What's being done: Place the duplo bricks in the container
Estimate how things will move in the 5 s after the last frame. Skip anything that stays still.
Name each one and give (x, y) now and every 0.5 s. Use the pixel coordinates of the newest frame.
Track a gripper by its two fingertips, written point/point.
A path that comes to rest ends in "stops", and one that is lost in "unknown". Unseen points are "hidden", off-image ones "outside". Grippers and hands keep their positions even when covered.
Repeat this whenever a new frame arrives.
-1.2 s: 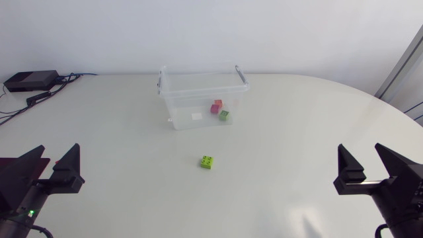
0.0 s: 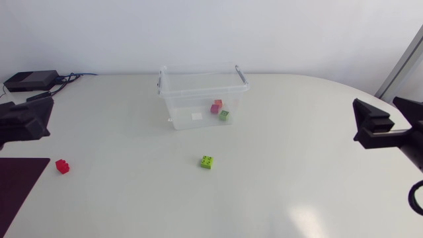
red duplo brick: (62, 167) (62, 167) (62, 167) (64, 165) (67, 163) (79, 161) (79, 161) (79, 161) (79, 161) (79, 161) (81, 153)
lime green duplo brick: (207, 162) (207, 162) (207, 162) (207, 162) (207, 162) (207, 162) (207, 162) (209, 160) (217, 148) (225, 136) (230, 110)
robot's left gripper: (19, 108)/(59, 104) (32, 140)/(67, 134) (42, 161)/(71, 153) (57, 168)/(78, 161) (68, 166)/(80, 162) (76, 118)/(87, 116) (74, 126)/(96, 125) (63, 158)/(90, 154) (70, 160)/(93, 160) (76, 163)/(91, 164) (82, 157)/(91, 158)
robot's right gripper: (347, 104)/(390, 103) (308, 116)/(341, 113) (261, 130)/(286, 121) (226, 147)/(249, 132) (220, 161)/(239, 143) (208, 180)/(221, 158) (203, 173)/(214, 154) (208, 167)/(212, 161) (215, 156)/(219, 148) (225, 144)/(229, 136) (231, 120)/(235, 112)

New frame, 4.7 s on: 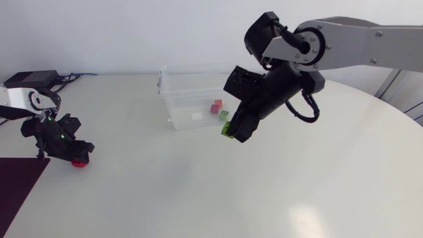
red duplo brick: (79, 161) (83, 147) (112, 95) (132, 60) (156, 52) (193, 93) (206, 105) stops
lime green duplo brick: (229, 130) (231, 97) (223, 70) (222, 69) (221, 106) stops
robot's left gripper: (80, 163)/(91, 164) (85, 149)/(93, 150) (111, 97)/(119, 98) (132, 62)/(140, 62) (156, 54)/(164, 55) (170, 67)/(188, 69) (137, 53)/(164, 59) (96, 61)/(128, 69) (55, 75)/(94, 83) (27, 95)/(72, 102) (33, 123)/(76, 127)
robot's right gripper: (228, 137)/(232, 129) (230, 104)/(235, 97) (221, 76)/(228, 71) (221, 74)/(227, 70) (219, 78)/(238, 69) (241, 74)/(265, 63) (282, 76)/(310, 65) (310, 95)/(345, 83) (329, 116)/(368, 105) (352, 127)/(397, 119) (344, 141)/(386, 137)

